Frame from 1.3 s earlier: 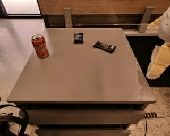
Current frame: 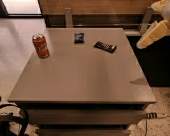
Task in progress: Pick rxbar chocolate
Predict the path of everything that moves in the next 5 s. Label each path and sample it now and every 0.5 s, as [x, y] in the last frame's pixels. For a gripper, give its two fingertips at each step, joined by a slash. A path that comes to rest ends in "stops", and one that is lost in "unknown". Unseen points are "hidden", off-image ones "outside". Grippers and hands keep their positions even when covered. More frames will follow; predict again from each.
robot gripper: [139, 46]/[152, 6] [134, 43]/[149, 8] [129, 40]/[146, 11] [126, 38]/[141, 12] [121, 40]/[134, 16] [115, 44]/[128, 23] [110, 48]/[121, 30] [108, 51]/[118, 33] [108, 54]/[119, 36] [107, 56]/[118, 39] [105, 53]/[112, 42]

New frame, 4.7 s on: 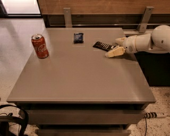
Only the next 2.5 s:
black chocolate RXBAR: [105, 47] [104, 48] [103, 48] [103, 47] [103, 43] [103, 41]
robot gripper: [106, 55]/[116, 40] [105, 52]/[109, 43] [104, 51]/[107, 44] [104, 49]/[107, 43] [105, 46]/[107, 39] [105, 43]/[107, 36]

